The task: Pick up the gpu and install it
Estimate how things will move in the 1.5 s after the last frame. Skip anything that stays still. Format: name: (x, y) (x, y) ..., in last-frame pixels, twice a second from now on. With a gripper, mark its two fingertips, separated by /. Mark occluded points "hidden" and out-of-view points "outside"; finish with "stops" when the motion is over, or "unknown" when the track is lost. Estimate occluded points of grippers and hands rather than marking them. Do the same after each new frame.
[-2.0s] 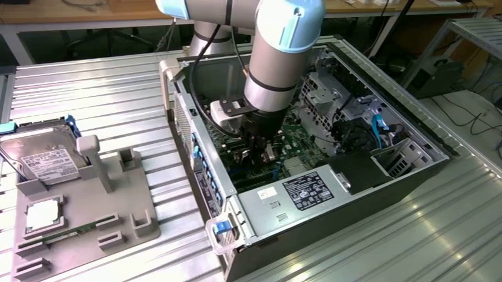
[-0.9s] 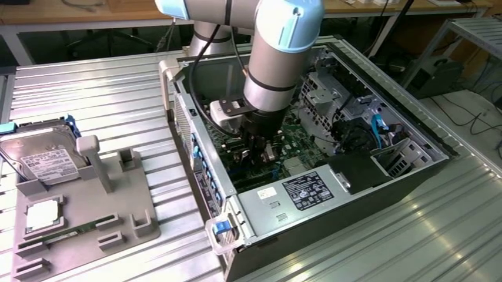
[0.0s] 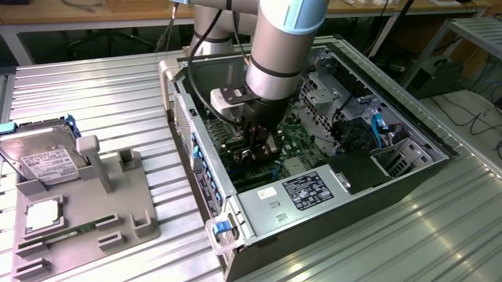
gripper: (248, 151)/(253, 161) (249, 144)/(255, 154) (251, 136)/(257, 146) (253, 137)/(256, 144)

